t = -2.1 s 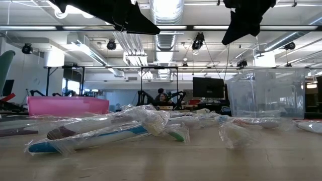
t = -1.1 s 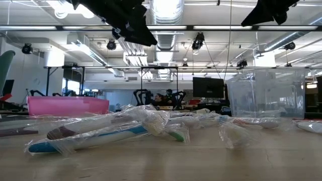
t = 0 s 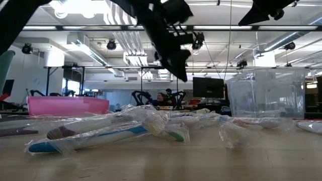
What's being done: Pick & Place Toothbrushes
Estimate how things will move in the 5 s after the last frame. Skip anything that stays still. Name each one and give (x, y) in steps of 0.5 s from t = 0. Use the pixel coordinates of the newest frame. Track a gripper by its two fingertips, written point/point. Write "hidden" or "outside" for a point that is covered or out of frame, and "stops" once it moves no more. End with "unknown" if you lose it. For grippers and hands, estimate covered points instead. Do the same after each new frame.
wrapped green and white toothbrush: (189, 113) (189, 113) (189, 113) (189, 113) (191, 114) (193, 109) (193, 81) (182, 50) (163, 20) (155, 16) (152, 14)
robot's left gripper: (179, 78)/(184, 80) (181, 100)/(186, 103) (178, 107)/(183, 110) (173, 116)/(178, 119) (178, 117)/(178, 117) (176, 111)/(177, 112) (179, 79)/(180, 79) (174, 63)/(175, 62) (159, 25)/(160, 23) (154, 17)/(154, 16) (154, 16)/(154, 14)
robot's right gripper: (239, 26)/(239, 26) (239, 26)/(239, 26) (239, 26)/(239, 26) (239, 26)/(239, 26) (239, 26)/(239, 26) (239, 27)/(239, 27) (239, 27)/(239, 27) (238, 26)/(238, 26) (212, 20)/(212, 20) (185, 3)/(185, 3) outside

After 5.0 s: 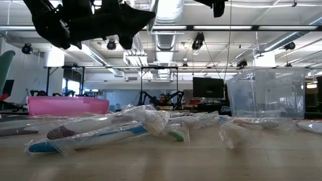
wrapped green and white toothbrush: (152, 14) (154, 9) (155, 5) (155, 4) (155, 4) (162, 2) (182, 2) (205, 2) (210, 4) (219, 5) (235, 7)
robot's left gripper: (154, 16)/(154, 14) (157, 6)/(157, 5) (157, 6)/(157, 5) (157, 6)/(157, 4) (157, 6)/(157, 4) (159, 16)/(157, 9) (159, 21)/(158, 11) (160, 26)/(158, 17) (160, 27)/(158, 17) (160, 27)/(158, 17) (160, 31)/(158, 22)
robot's right gripper: outside outside outside outside outside outside outside outside (199, 3)/(200, 3) (205, 2)/(205, 2) (234, 24)/(235, 25)

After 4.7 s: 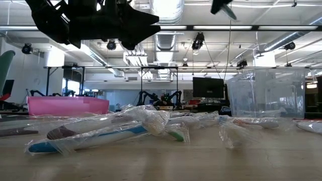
wrapped green and white toothbrush: (223, 6) (243, 8) hidden hidden hidden hidden hidden hidden hidden hidden hidden
robot's left gripper: (160, 28)/(158, 19) (160, 32)/(158, 23) (159, 35)/(158, 27) stops
robot's right gripper: (215, 15)/(216, 16) (246, 22)/(247, 23) (280, 7)/(281, 8) outside outside outside outside outside outside outside (245, 22)/(246, 23)

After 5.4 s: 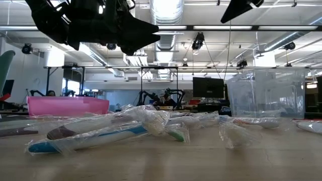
robot's left gripper: (159, 37)/(158, 29) (159, 37)/(158, 29) (159, 37)/(158, 29) (161, 35)/(161, 27) (166, 39)/(168, 36) (158, 44)/(160, 43) (167, 72)/(169, 72) (176, 94)/(177, 96) (178, 104)/(178, 106) (176, 107)/(176, 109) (173, 113)/(173, 114)
robot's right gripper: (222, 23)/(222, 23) (202, 29)/(202, 29) (205, 3)/(205, 3) outside (220, 5)/(220, 5) (227, 8)/(227, 8) (242, 11)/(242, 12) (241, 17)/(241, 17) stops

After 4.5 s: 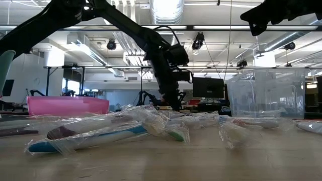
wrapped red and white toothbrush: hidden hidden hidden hidden hidden hidden (167, 86) (137, 68) (107, 50) (88, 61) (83, 84)
robot's left gripper: (176, 107)/(176, 109) (173, 113)/(173, 114) (172, 113)/(172, 114) (172, 113)/(172, 114) (173, 113)/(173, 113) (176, 107)/(176, 107) (168, 73)/(168, 73) (136, 34)/(136, 34) (99, 30)/(99, 30) (84, 58)/(84, 58) (83, 84)/(83, 84)

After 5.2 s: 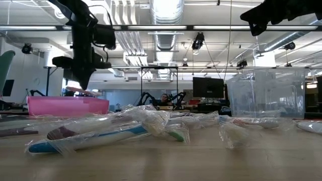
robot's left gripper: (83, 88)/(83, 88) (85, 96)/(85, 96) (82, 97)/(82, 97) (80, 98)/(80, 98) (78, 98)/(81, 98) (79, 92)/(83, 93) (91, 84)/(96, 84) (112, 69)/(116, 68) (132, 56)/(135, 53) (131, 47)/(135, 43) (135, 61)/(139, 58)

